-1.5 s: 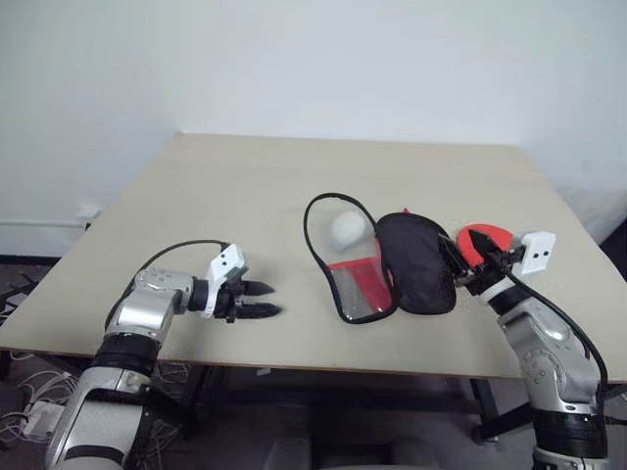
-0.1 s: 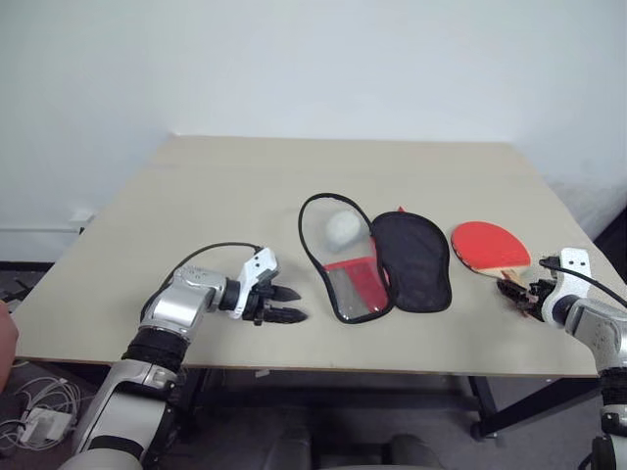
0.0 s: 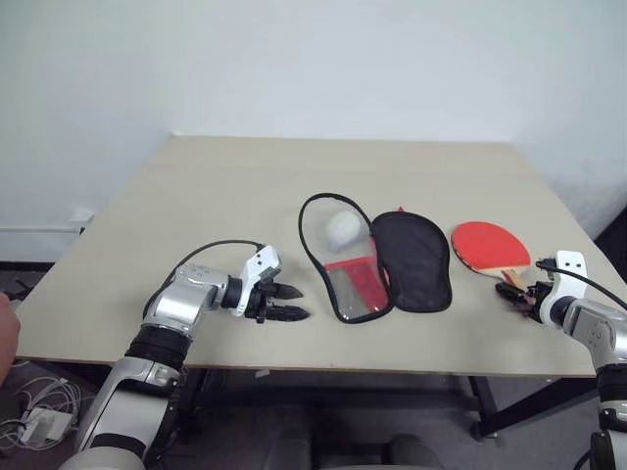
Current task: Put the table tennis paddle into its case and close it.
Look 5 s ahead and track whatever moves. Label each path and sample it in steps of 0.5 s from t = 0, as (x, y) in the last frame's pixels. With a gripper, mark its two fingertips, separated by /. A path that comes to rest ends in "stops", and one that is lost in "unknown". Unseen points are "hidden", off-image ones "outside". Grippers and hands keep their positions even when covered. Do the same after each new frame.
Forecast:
red table tennis paddle: (495, 257) (507, 239) (518, 222) (435, 228) (409, 237) (412, 241) stops
red and black paddle case: (376, 259) (373, 259) (369, 258) (373, 258) (373, 258) (374, 258) (373, 258) (379, 257) (395, 255) (412, 254) (413, 257)
left gripper: (304, 295)/(311, 314) (309, 294)/(315, 314) (313, 294)/(320, 314) (310, 297)/(317, 317) (310, 296)/(316, 316) (312, 296)/(317, 315) (312, 296)/(318, 315) (340, 273)/(347, 294) (383, 270)/(390, 288) (426, 267)/(433, 282) (413, 262)/(421, 277)
right gripper: (496, 285)/(521, 279) (506, 271)/(527, 266) (517, 257)/(533, 254) (438, 260)/(451, 256) (412, 268)/(425, 263) (415, 272)/(428, 267) (409, 274)/(422, 270) (417, 242)/(452, 234) (452, 213)/(484, 214) (488, 184)/(517, 193) (474, 199)/(504, 208)

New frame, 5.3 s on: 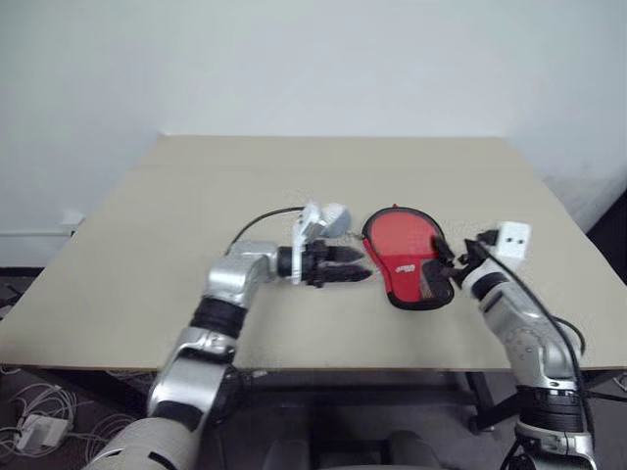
red table tennis paddle: (407, 245) (410, 246) (410, 247) (413, 247) (411, 261) (402, 284) (397, 293) stops
red and black paddle case: (409, 256) (411, 257) (411, 258) (414, 259) (414, 275) (407, 301) (403, 310) stops
white and grey pom-pom zipper pull: (333, 220) (335, 220) (335, 220) (338, 221) (344, 229) (339, 245) (333, 253) (335, 253) (332, 252) (335, 256) (340, 258)
left gripper: (364, 255)/(373, 273) (322, 259)/(330, 280) (317, 257)/(325, 277) (319, 254)/(328, 275) (324, 257)/(333, 279) (329, 264)/(337, 286) (332, 269)/(338, 291) (334, 243)/(343, 261) (332, 208)/(349, 220) (331, 238)/(345, 247) (334, 251)/(347, 259)
right gripper: (433, 236)/(464, 239) (383, 269)/(411, 257) (383, 275)/(398, 264) (393, 277)/(401, 268) (402, 297)/(410, 287) (397, 332)/(408, 321) (372, 345)/(405, 330) (393, 271)/(422, 253) (371, 276)/(402, 266) stops

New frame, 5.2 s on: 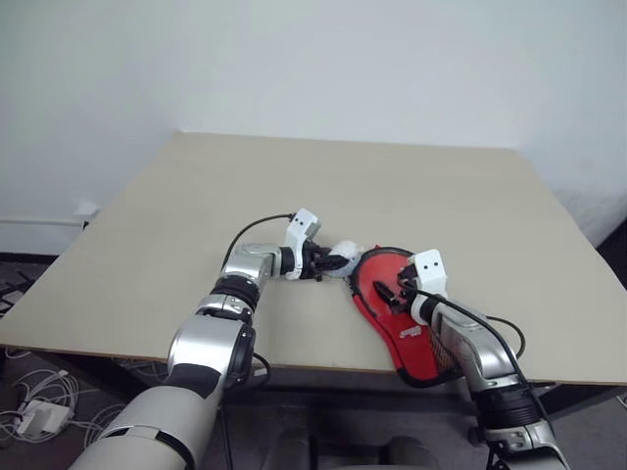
white and grey pom-pom zipper pull: (343, 258) (350, 257) (346, 230) (388, 222) (396, 239) (404, 256) (401, 253) (399, 252) (397, 254) (391, 259) (394, 254)
left gripper: (337, 251)/(350, 260) (341, 246)/(352, 251) (342, 219)/(350, 226) (383, 212)/(394, 218) (392, 215)/(409, 226) (402, 218)/(424, 234) (396, 248)/(413, 268) (392, 274)/(406, 299) (384, 275)/(397, 301) (380, 272)/(394, 295) (377, 269)/(390, 290)
right gripper: (372, 281)/(400, 271) (376, 288)/(401, 273) (374, 288)/(399, 274) (377, 288)/(401, 276) (386, 290)/(411, 279) (396, 292)/(421, 282) (425, 280)/(457, 269) (432, 261)/(468, 251) (401, 238)/(432, 238) (385, 251)/(410, 250) (393, 253)/(408, 247)

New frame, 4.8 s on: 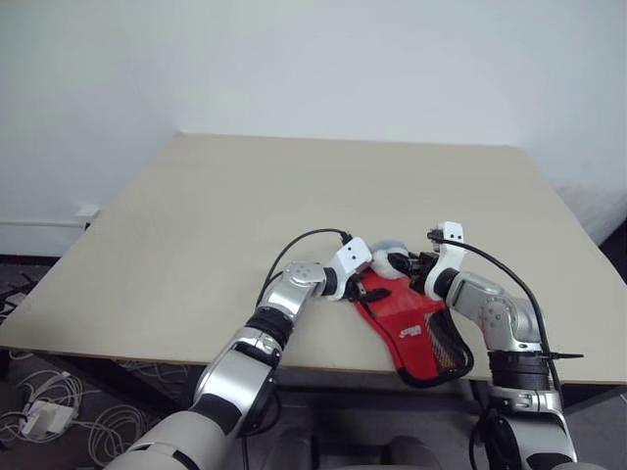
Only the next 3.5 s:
red table tennis paddle: (405, 296) (405, 296) (408, 297) (411, 298) (414, 300) (416, 302) (412, 302) (409, 302)
red and black paddle case: (411, 315) (411, 315) (415, 317) (418, 319) (421, 321) (423, 323) (419, 322) (416, 321)
white and grey pom-pom zipper pull: (390, 259) (401, 247) (445, 286) (489, 324) (517, 381) (525, 425) (515, 383) (506, 349)
right gripper: (387, 257)/(406, 252) (402, 249)/(410, 239) (449, 286)/(459, 279) (497, 324)/(508, 319) (527, 379)/(541, 374) (533, 419)/(551, 406) (520, 372)/(541, 367) (507, 332)/(536, 336)

